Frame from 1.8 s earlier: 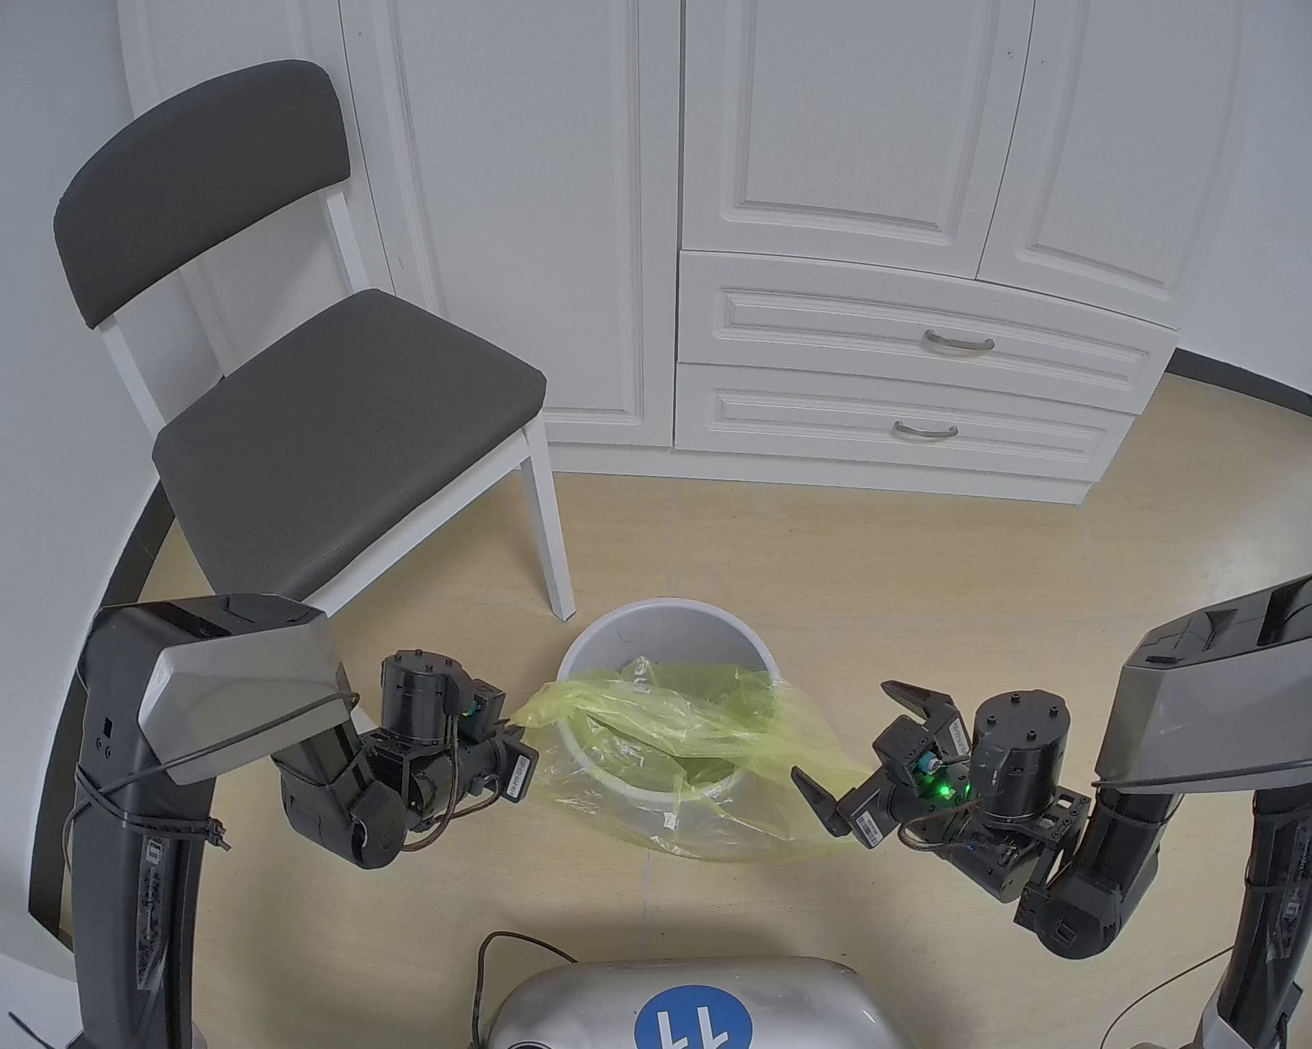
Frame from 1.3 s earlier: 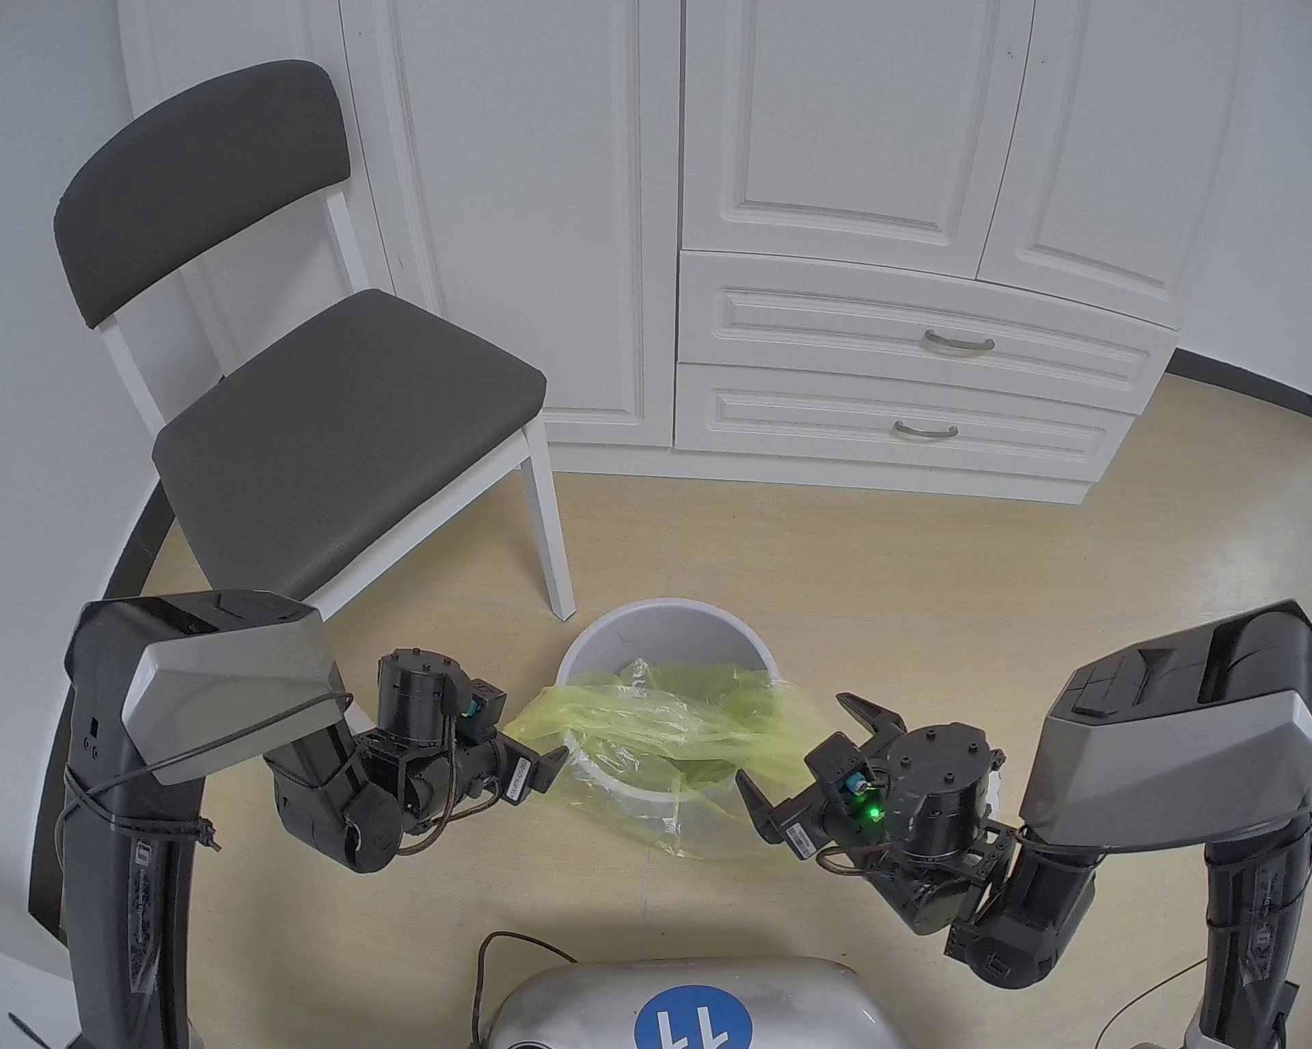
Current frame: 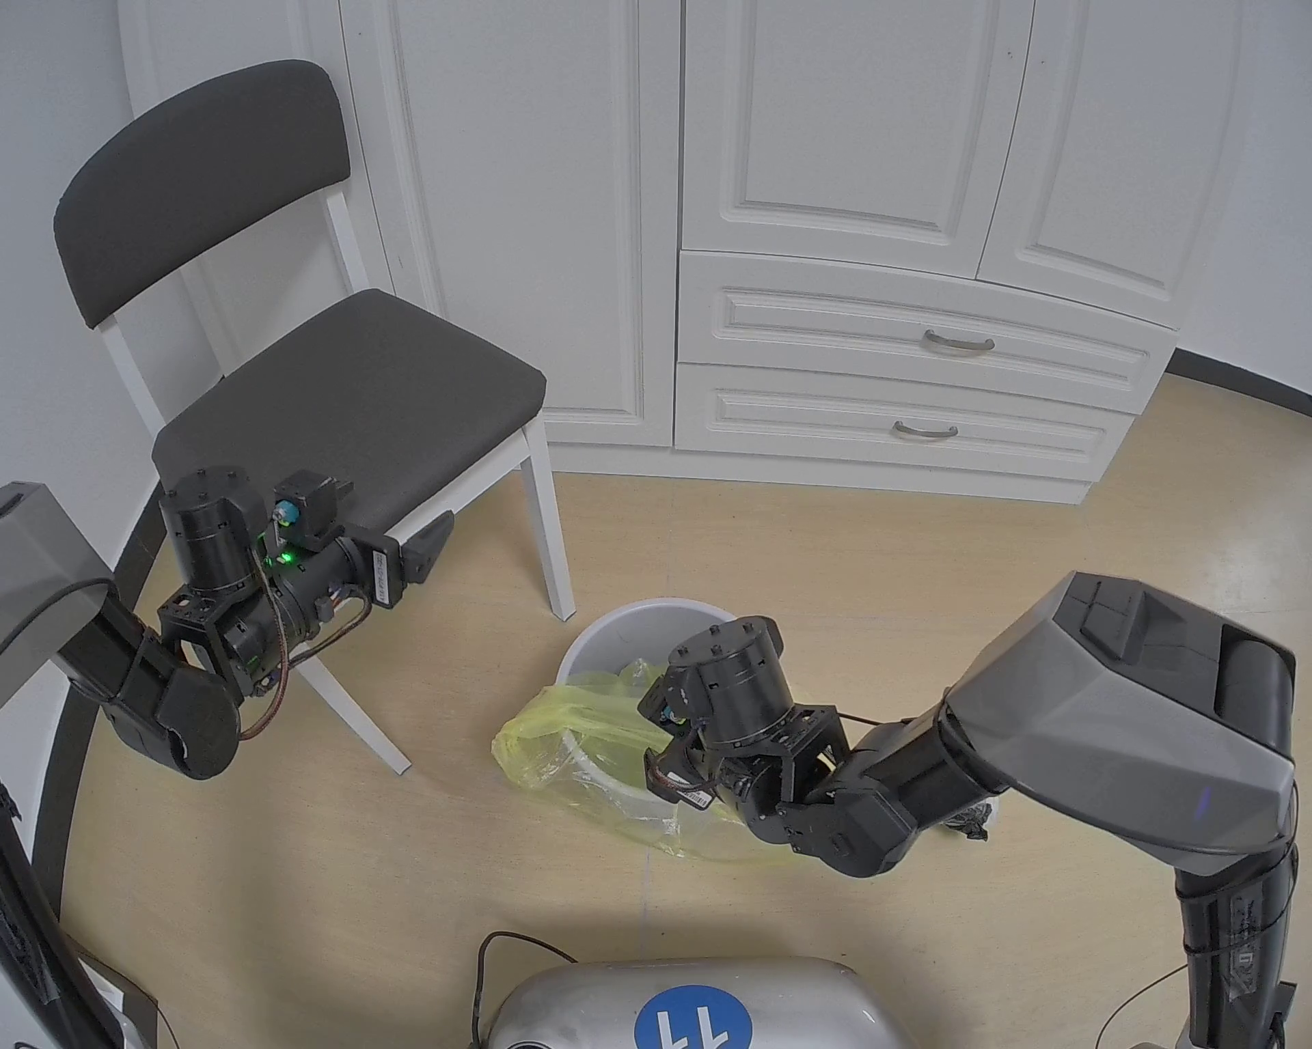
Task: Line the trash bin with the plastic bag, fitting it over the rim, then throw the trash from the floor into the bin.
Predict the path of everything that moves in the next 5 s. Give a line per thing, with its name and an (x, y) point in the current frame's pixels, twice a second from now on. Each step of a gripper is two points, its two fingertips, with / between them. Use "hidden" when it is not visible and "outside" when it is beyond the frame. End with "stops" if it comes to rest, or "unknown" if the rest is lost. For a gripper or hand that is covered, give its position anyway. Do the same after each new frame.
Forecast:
yellow plastic bag: (687, 756) (687, 756) (687, 756) (687, 749) (688, 717) (693, 699) stops
robot's left gripper: (348, 484)/(444, 514) (321, 448)/(417, 470) (313, 443)/(409, 465) (317, 448)/(413, 471) (323, 457)/(419, 483) (348, 471)/(445, 506) (389, 481)/(488, 525) (353, 485)/(448, 523) (347, 494)/(439, 529) (361, 498)/(454, 528) (386, 492)/(484, 527)
robot's right gripper: (655, 749)/(720, 660) (658, 771)/(717, 687) (674, 746)/(734, 669) (701, 678)/(713, 664) (705, 589)/(708, 586) (750, 570)/(754, 568) (676, 609)/(752, 562) (659, 607)/(733, 550) (640, 596)/(717, 537) (648, 593)/(723, 532) (642, 586)/(721, 527)

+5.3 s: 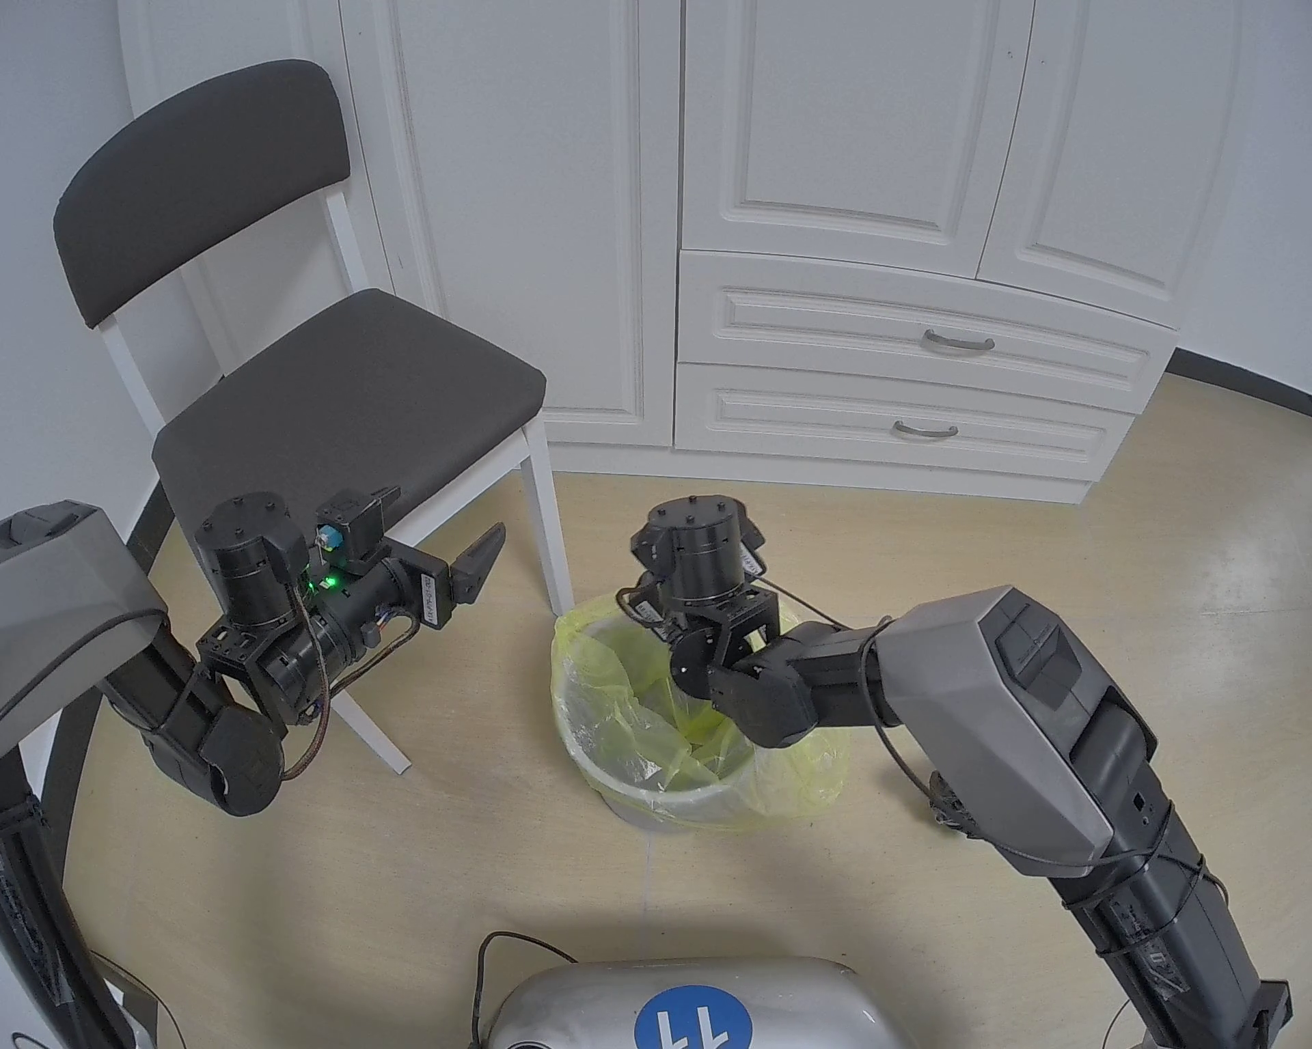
robot's left gripper: (397, 491)/(497, 528) (423, 500)/(529, 541) (432, 495)/(541, 536) (418, 507)/(525, 541) (469, 588)/(572, 603) (522, 651)/(616, 637) (489, 657)/(576, 642) (461, 641)/(543, 622) (457, 636)/(536, 613) (461, 640)/(538, 615) (439, 657)/(517, 636)
robot's right gripper: (650, 574)/(730, 515) (703, 525)/(788, 480) (705, 503)/(793, 462) (690, 545)/(797, 508) (762, 556)/(864, 545) (775, 629)/(861, 626) (772, 626)/(854, 629) (777, 582)/(853, 599) (775, 581)/(847, 601) (770, 618)/(840, 638) (776, 623)/(846, 643)

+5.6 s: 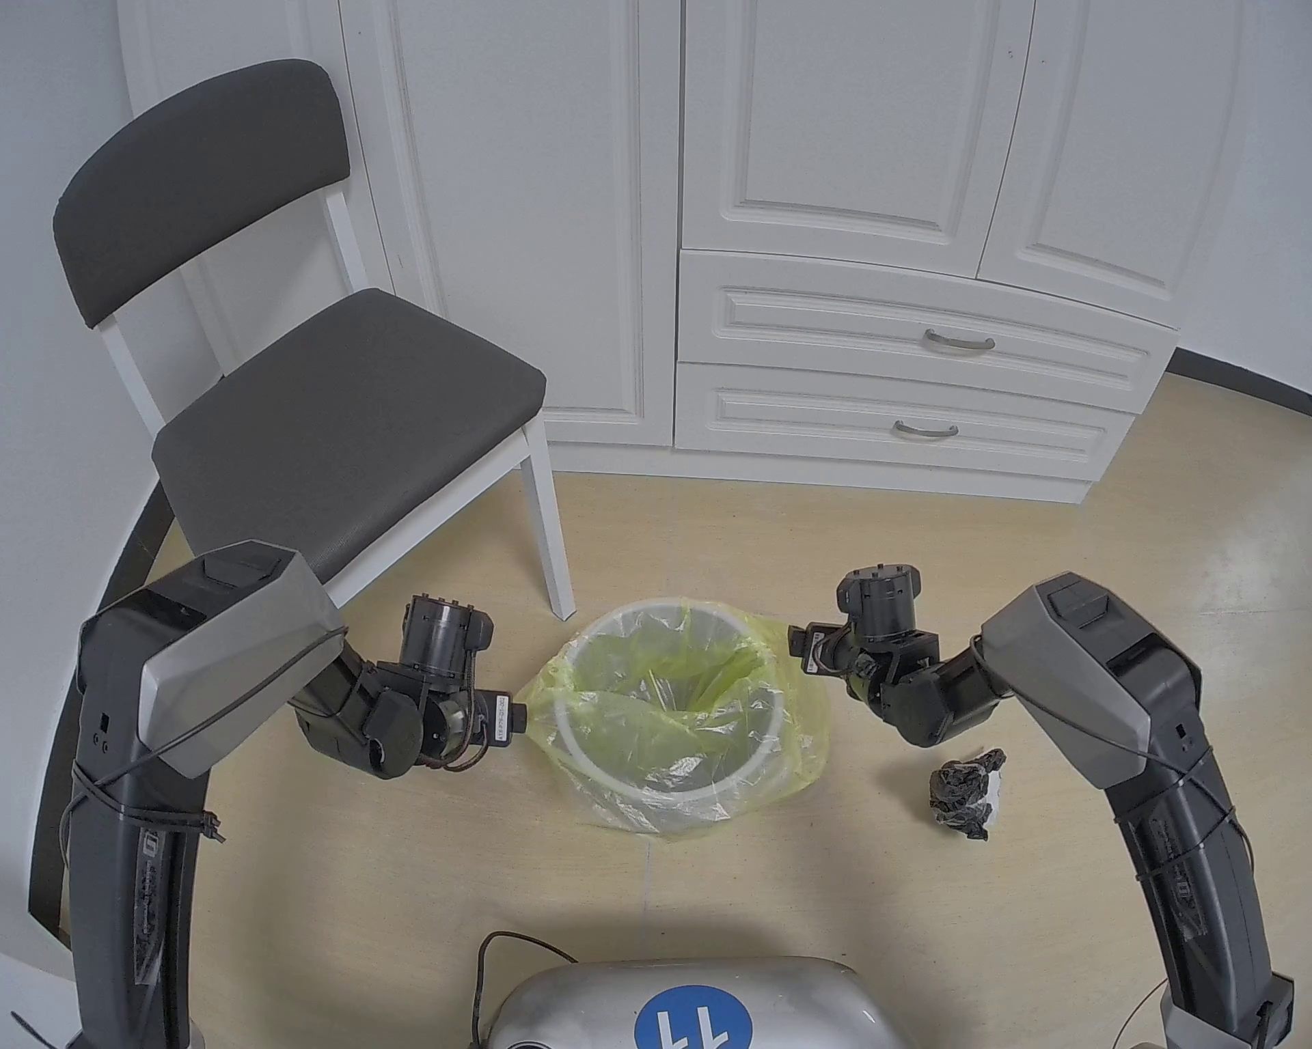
yellow plastic bag: (679, 713) (680, 713) (678, 709) (677, 709) (680, 705) (691, 712) (693, 688) (695, 693) (695, 693) (681, 687) (674, 694)
white trash bin: (668, 713) (668, 713) (668, 713) (668, 713) (668, 713) (682, 715) (679, 690) (681, 693) (681, 693) (667, 686) (656, 692)
robot's left gripper: (429, 700)/(516, 708) (446, 741)/(533, 761) (482, 782)/(570, 811) (514, 801)/(604, 837) (522, 786)/(616, 825) (505, 759)/(601, 794) (502, 747)/(597, 781) (498, 742)/(594, 774) (496, 739)/(591, 770) (500, 735)/(594, 764) (501, 724)/(596, 751)
robot's right gripper: (797, 629)/(875, 636) (773, 607)/(858, 613) (731, 649)/(820, 647) (701, 695)/(791, 685) (738, 701)/(828, 682) (780, 741)/(867, 705) (774, 737)/(862, 699) (783, 764)/(867, 716) (781, 772)/(861, 728) (744, 745)/(827, 718) (693, 772)/(777, 750)

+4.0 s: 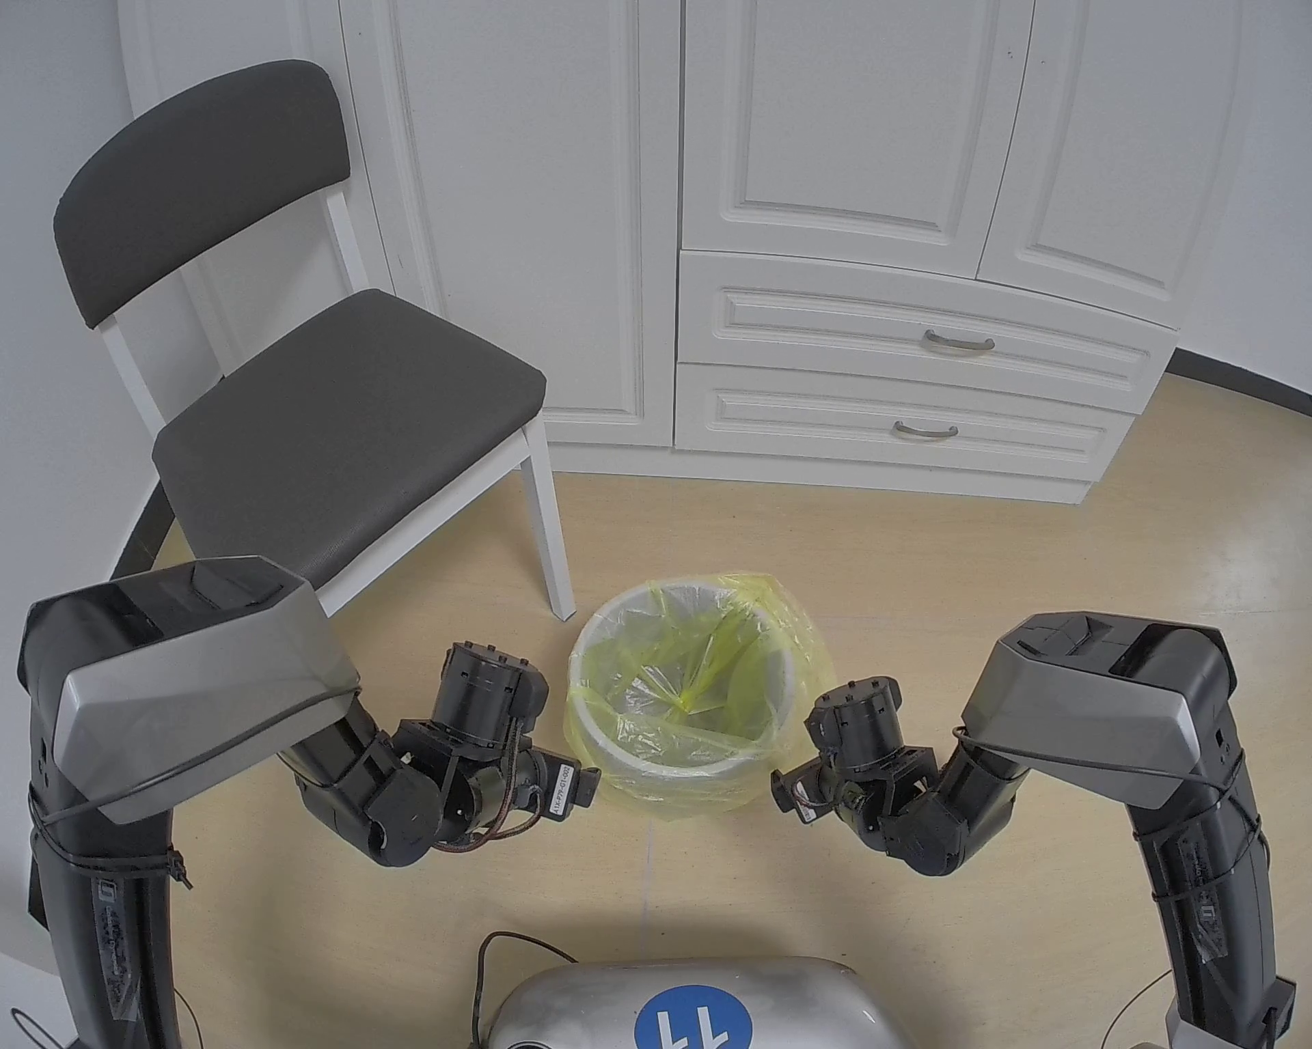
yellow plastic bag: (695, 693) (681, 687) (674, 694) (672, 697) stops
white trash bin: (681, 693) (667, 686) (656, 692) stops
robot's left gripper: (496, 739)/(591, 770) (500, 735)/(594, 764) (501, 724)/(596, 751) (504, 685)/(600, 705) (515, 691)/(609, 704) (475, 711)/(572, 734) (485, 670)/(583, 680) (503, 712)/(597, 722) (452, 706)/(545, 715) (444, 715)/(539, 725) (445, 748)/(542, 771)
robot's right gripper: (781, 772)/(861, 728) (744, 745)/(827, 718) (693, 772)/(777, 750) (686, 838)/(771, 795) (741, 695)/(831, 668) (777, 656)/(863, 635) (788, 655)/(873, 634) (793, 659)/(876, 639) (795, 664)/(878, 643) (795, 677)/(877, 654) (785, 693)/(864, 674)

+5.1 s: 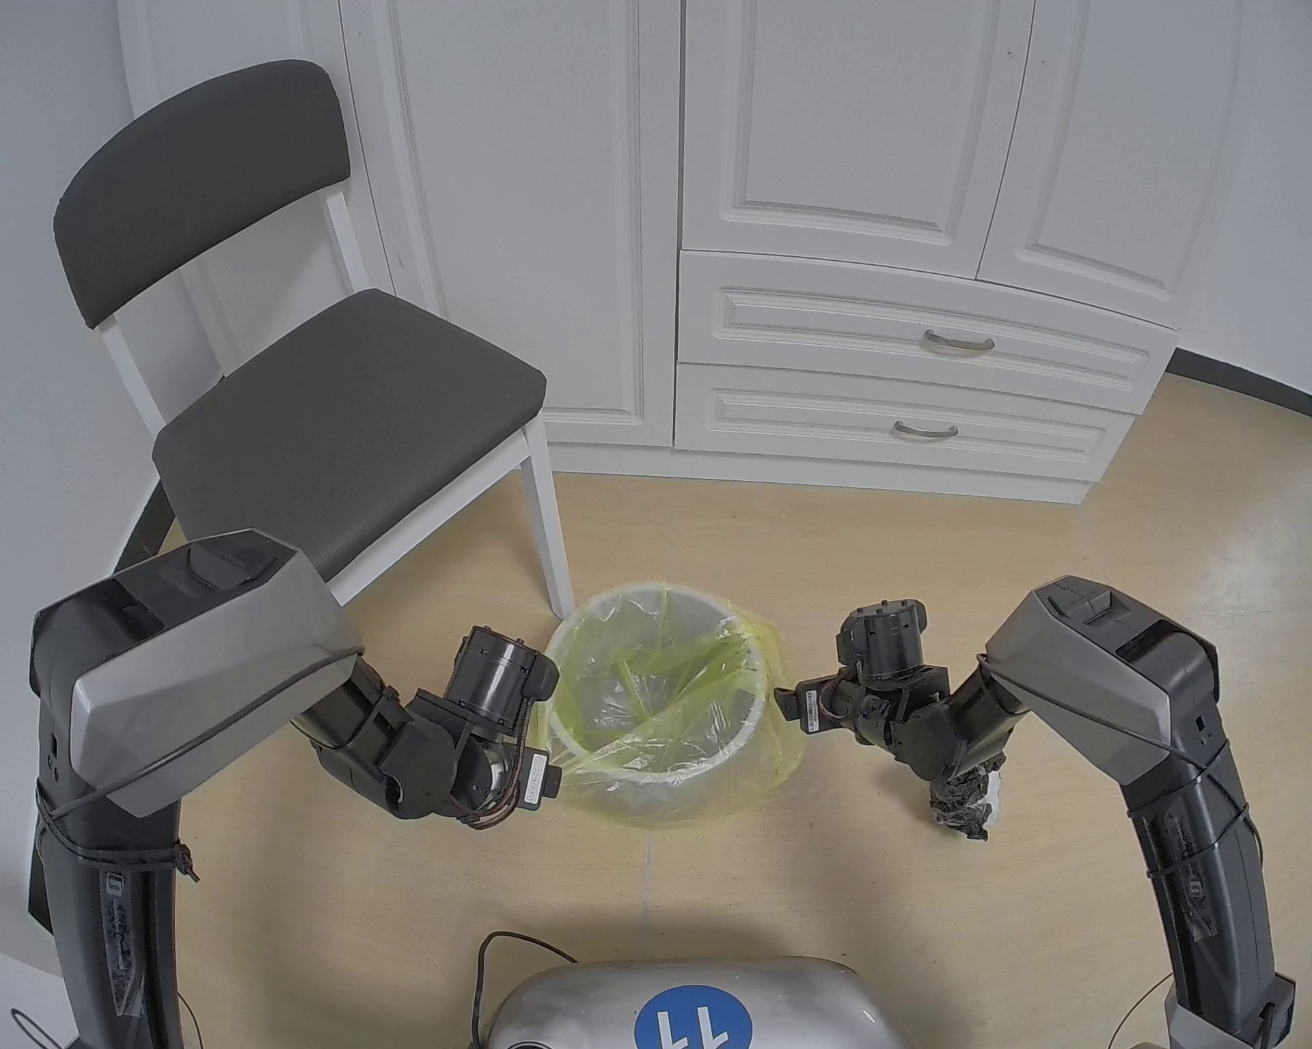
robot's left gripper: (446, 749)/(542, 772) (443, 725)/(540, 744) (428, 721)/(519, 731) (459, 713)/(543, 720) (452, 676)/(528, 685) (454, 697)/(527, 707) (435, 698)/(515, 712) (446, 624)/(541, 651) (550, 623)/(639, 668) (573, 657)/(649, 705) (612, 696)/(688, 746)
robot's right gripper: (782, 692)/(860, 675) (763, 701)/(838, 690) (756, 744)/(828, 732) (760, 737)/(833, 730) (762, 734)/(835, 727) (763, 730)/(836, 723) (799, 716)/(874, 696) (846, 638)/(923, 613) (898, 588)/(977, 542) (957, 581)/(1034, 534) (950, 570)/(1027, 521)

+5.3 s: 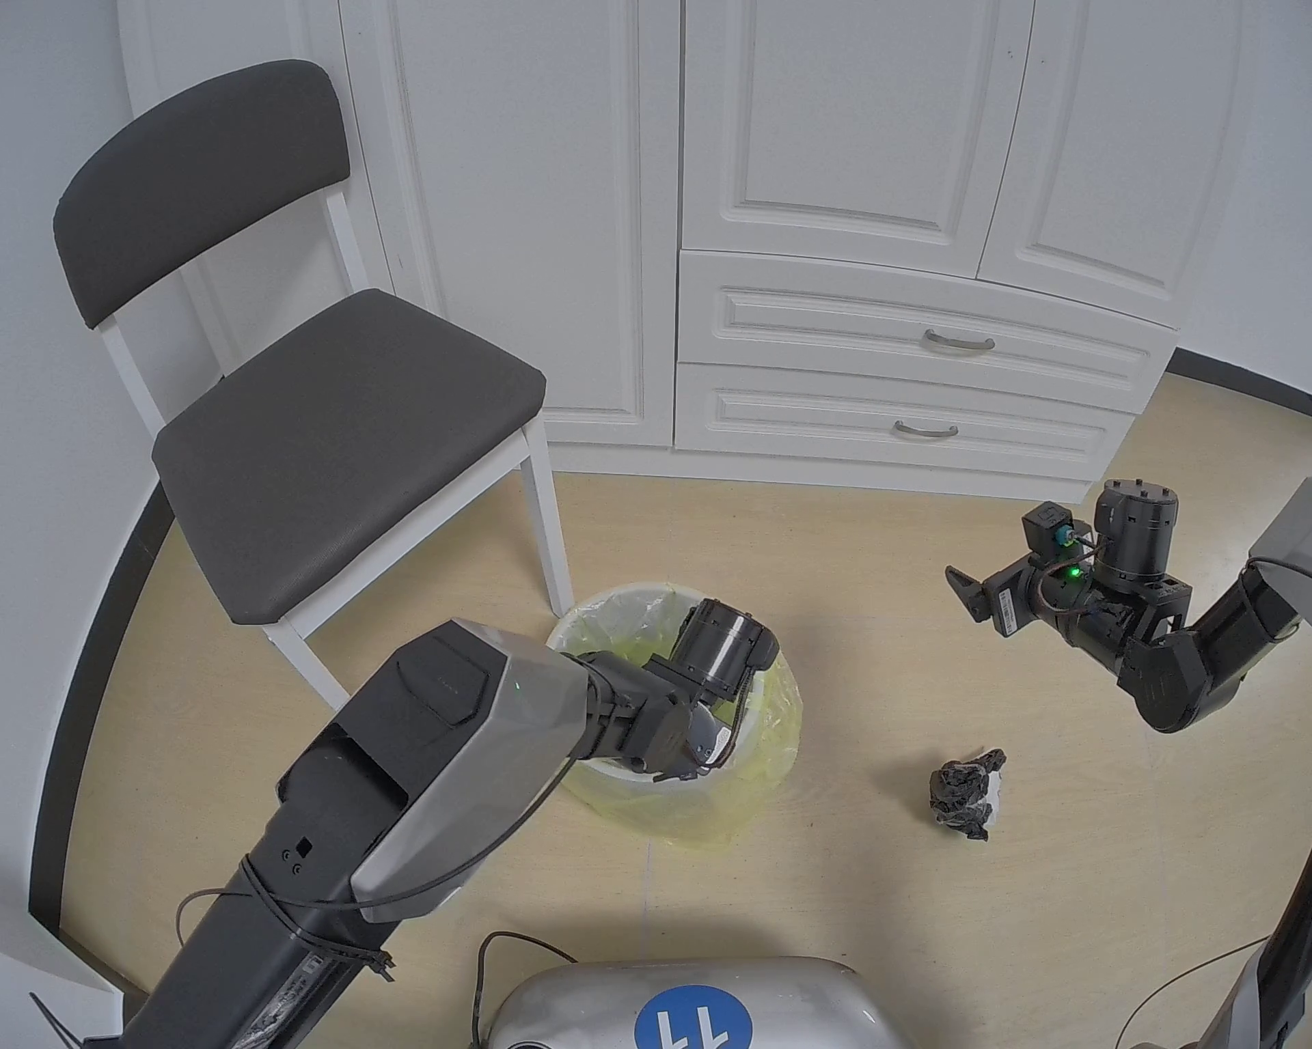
robot's left gripper: (620, 685)/(699, 734) (598, 643)/(687, 689) (569, 603)/(691, 643) (372, 598)/(513, 631) (218, 532)/(345, 550) (122, 506)/(241, 539) (184, 569)/(306, 590) (210, 590)/(334, 605) (218, 598)/(341, 614) (243, 599)/(370, 623) (277, 556)/(413, 579)
robot's right gripper: (954, 571)/(1032, 522) (958, 590)/(1038, 553) (962, 641)/(1041, 628) (1007, 604)/(1090, 587) (1168, 568)/(1252, 510) (1167, 604)/(1252, 552) (1104, 647)/(1190, 605) (1057, 708)/(1142, 663) (1031, 744)/(1109, 708) (1001, 696)/(1077, 665) (1037, 732)/(1122, 684)

